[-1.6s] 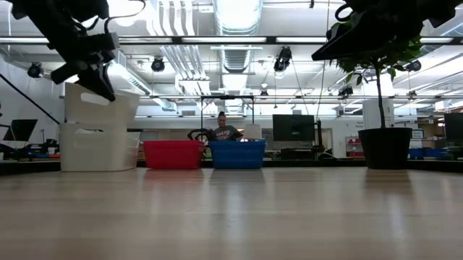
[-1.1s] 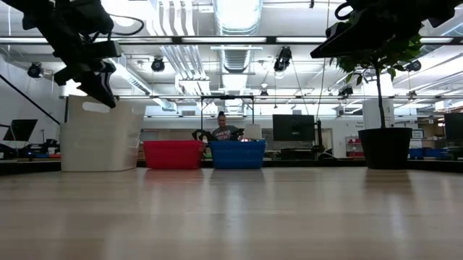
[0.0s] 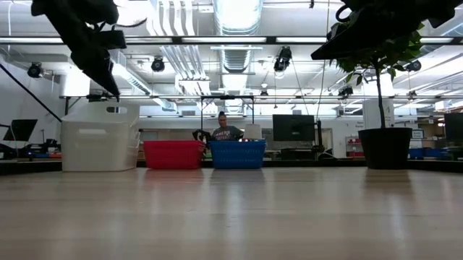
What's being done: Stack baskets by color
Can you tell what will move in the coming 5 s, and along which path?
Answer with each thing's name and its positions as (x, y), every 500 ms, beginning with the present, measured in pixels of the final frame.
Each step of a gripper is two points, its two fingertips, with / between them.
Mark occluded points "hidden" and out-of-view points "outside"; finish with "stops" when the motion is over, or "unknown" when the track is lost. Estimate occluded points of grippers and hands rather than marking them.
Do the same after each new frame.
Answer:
white plastic basket: (101, 126) (101, 126) (101, 126) (100, 126) (100, 126) (100, 126) (100, 126) (100, 126) (101, 126) (109, 125) (114, 113)
robot's left gripper: (118, 94)/(116, 94) (124, 109)/(121, 109) (128, 116)/(135, 114) (126, 124)/(133, 123) (127, 126)/(130, 126) (135, 114)/(135, 114) (126, 114)/(131, 114) (127, 125)/(137, 127) (128, 128)/(133, 129) (131, 122)/(131, 122) (129, 108)/(129, 108)
robot's right gripper: (321, 49)/(312, 55) (320, 51)/(312, 56) (320, 51)/(312, 57) (321, 51)/(312, 57) (321, 52)/(312, 57) (321, 52)/(312, 57) (323, 56)/(315, 62) (324, 58)/(315, 63) (325, 59)/(316, 64) (327, 62)/(318, 66) (327, 62)/(318, 67)

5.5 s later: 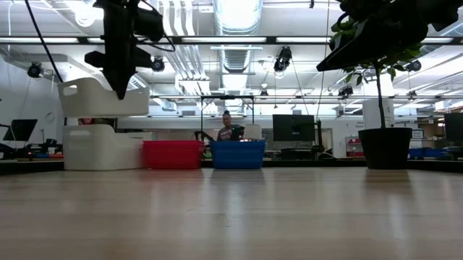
white plastic basket: (104, 99) (106, 109) (110, 116) (110, 116) (111, 118) (111, 118) (110, 120) (110, 126) (110, 133) (110, 137) (110, 137)
robot's left gripper: (119, 98)/(119, 98) (122, 114)/(122, 114) (126, 114)/(126, 114) (128, 116)/(128, 116) (131, 117)/(131, 117) (132, 117)/(132, 117) (130, 117)/(134, 117) (128, 110)/(138, 112) (140, 71)/(148, 70) (151, 67)/(155, 63) (139, 65)/(136, 63)

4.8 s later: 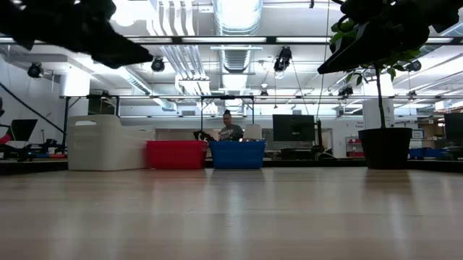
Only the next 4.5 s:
robot's left gripper: (152, 57)/(148, 52) (125, 76)/(124, 76) (119, 68)/(118, 68) (120, 76)/(120, 76) (121, 82)/(120, 82) (121, 88)/(120, 88) stops

